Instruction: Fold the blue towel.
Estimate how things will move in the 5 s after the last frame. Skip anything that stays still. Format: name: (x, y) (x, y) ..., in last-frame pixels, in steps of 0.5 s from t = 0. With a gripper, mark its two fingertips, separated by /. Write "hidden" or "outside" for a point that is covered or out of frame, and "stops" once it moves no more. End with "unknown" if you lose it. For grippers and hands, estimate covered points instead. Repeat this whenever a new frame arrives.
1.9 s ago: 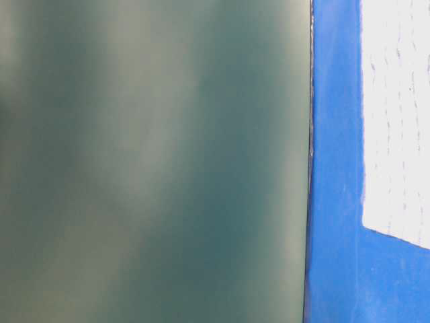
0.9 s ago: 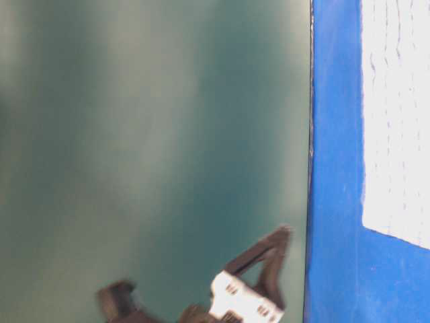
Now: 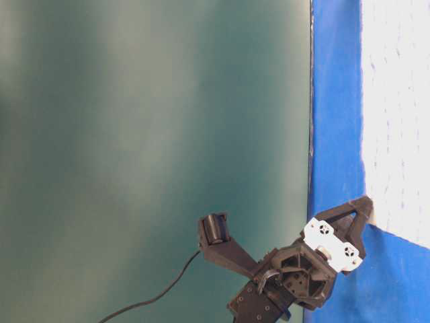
white towel with blue stripes: (400, 111) (400, 111) (393, 112) (386, 113) (391, 117) (416, 128) (422, 122) (426, 118) (426, 118) (426, 118) (422, 121)
left gripper: (371, 201)/(367, 198) (365, 207)/(362, 205) (353, 210)/(351, 208) (335, 212)/(333, 209) (349, 223)/(346, 220) (405, 249)/(401, 243) (421, 248)/(419, 243) (429, 257)/(429, 241) (401, 249)/(380, 236) (399, 235)/(364, 234) (406, 237)/(377, 238)

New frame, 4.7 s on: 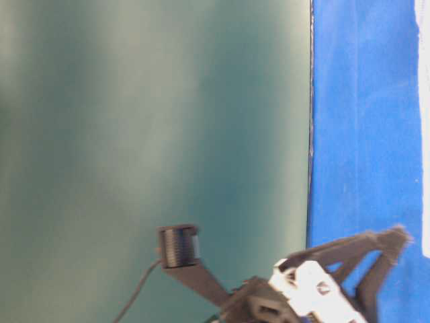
white towel with blue stripes: (426, 118) (419, 123) (412, 127) (397, 131) (353, 131) (349, 108) (349, 85) (349, 62) (346, 7) (373, 66) (378, 95)
left gripper: (408, 233)/(373, 235) (404, 239)/(380, 239) (400, 245)/(387, 244) (377, 248)/(373, 245) (281, 238)/(277, 233) (260, 197)/(256, 192) (281, 111)/(275, 107) (301, 25)/(294, 21) (316, 0)/(308, 0) (397, 51)/(390, 48) (423, 89)/(420, 86)
right gripper: outside outside outside outside outside outside outside (216, 82)/(219, 79) (210, 36)/(212, 33) (254, 99)/(256, 96) (270, 124)/(273, 121)

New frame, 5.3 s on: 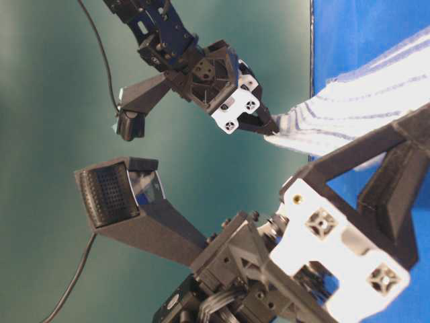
white towel with blue stripes: (376, 108) (388, 121) (388, 121) (388, 121) (388, 121) (388, 121) (388, 121) (387, 121) (380, 123) (372, 122) (385, 118)
left gripper: (429, 111)/(429, 108) (346, 195)/(329, 185) (172, 252)/(160, 251) (215, 225)/(206, 223) (256, 201)/(250, 199) (292, 192)/(287, 188) (328, 182)/(325, 177) (339, 177)/(337, 173) (326, 178)/(323, 175) (310, 178)/(307, 175) (347, 177)/(342, 173)
right gripper: (275, 133)/(278, 130) (235, 126)/(238, 122) (184, 69)/(188, 66) (214, 70)/(218, 66) (245, 72)/(249, 68) (284, 82)/(288, 77) (324, 92)/(327, 87) (335, 95)/(338, 91) (318, 93)/(321, 89) (303, 85)/(306, 81) (336, 58)/(340, 54)

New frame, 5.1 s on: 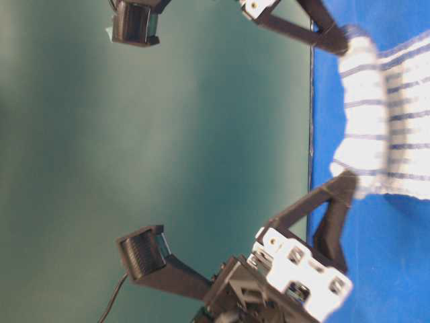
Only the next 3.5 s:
white towel with blue stripes: (388, 117) (411, 112) stops
left gripper: (355, 176)/(351, 172) (427, 192)/(420, 186) (429, 197)/(427, 191) (429, 210)/(416, 199) (429, 212)/(393, 205) outside outside outside
right gripper: (344, 53)/(347, 48) (412, 20)/(416, 16) (425, 23)/(426, 24) (427, 17)/(417, 25) (422, 18)/(394, 28) outside outside outside

